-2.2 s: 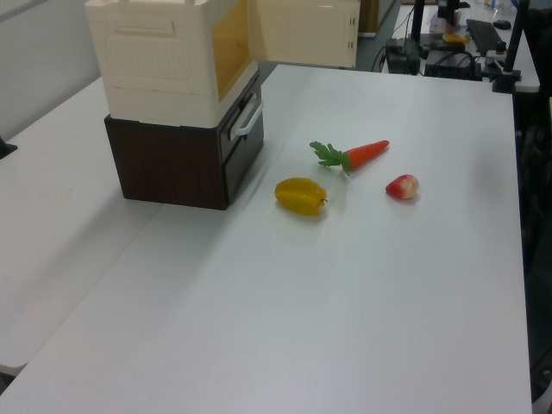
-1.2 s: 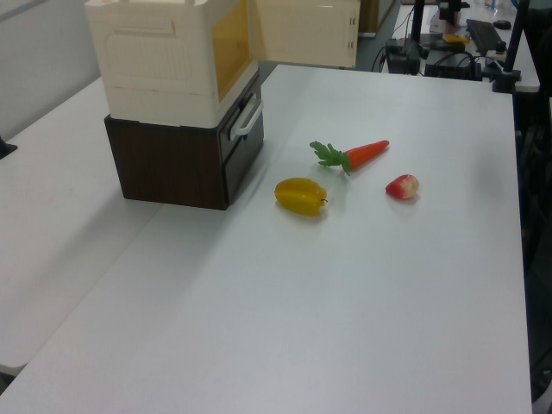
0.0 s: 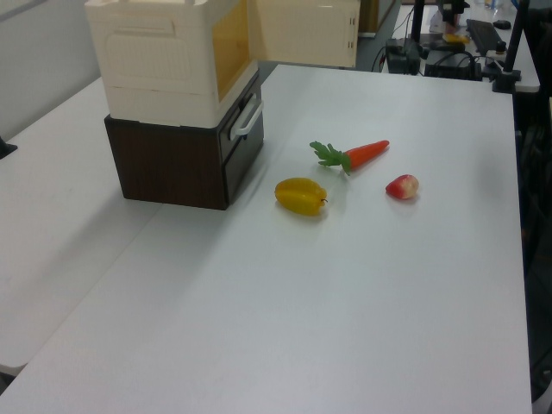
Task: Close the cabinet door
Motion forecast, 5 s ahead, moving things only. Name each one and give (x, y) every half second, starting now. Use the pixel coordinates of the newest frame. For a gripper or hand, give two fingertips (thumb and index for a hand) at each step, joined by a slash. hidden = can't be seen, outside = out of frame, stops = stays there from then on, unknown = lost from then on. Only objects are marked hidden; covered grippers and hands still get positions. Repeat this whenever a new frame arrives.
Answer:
gripper: (461, 14)/(451, 21) (458, 16)/(448, 23) (454, 24)/(451, 27) (453, 25)/(452, 25) (425, 13)/(425, 13) (399, 7)/(399, 8) (379, 15)/(379, 16) (373, 15)/(372, 16) (364, 23)/(363, 25) (351, 31)/(350, 33) (333, 38)/(333, 40)

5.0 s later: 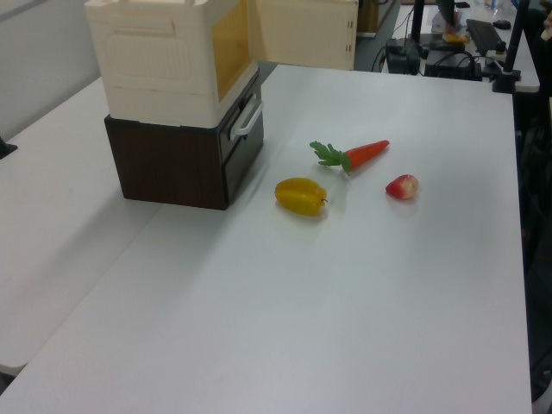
cream cabinet door: (304, 31) (302, 34) (292, 39) (277, 43) (254, 47) (242, 48) (235, 48) stops
human hand: (548, 28)/(544, 24) (548, 30)/(543, 27) (547, 33)/(543, 29) (545, 34)/(539, 31) (542, 35)/(536, 32) (540, 34)/(533, 30) (538, 31)/(531, 28) (538, 32)/(531, 29) (541, 35)/(535, 32) (546, 38)/(541, 34) outside
gripper: (334, 38)/(334, 40) (321, 43)/(321, 45) (306, 52)/(306, 53) (288, 57)/(288, 58) (260, 70)/(260, 72) (241, 71)/(240, 74) (230, 73)/(229, 76) (225, 68)/(224, 70) (224, 68)/(223, 71) (243, 76)/(242, 79) (336, 69)/(335, 69)

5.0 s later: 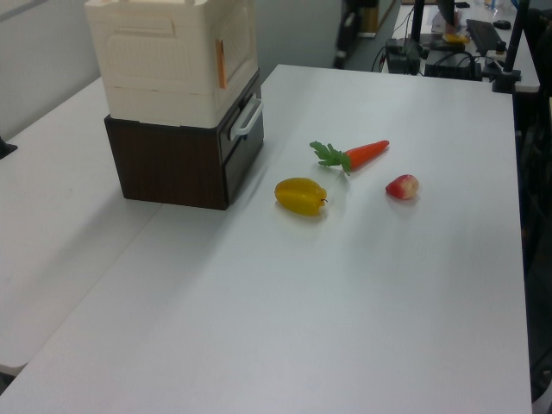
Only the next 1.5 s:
gripper: (340, 68)/(339, 69) (409, 47)/(402, 51) (416, 41)/(401, 47) (427, 28)/(412, 34)

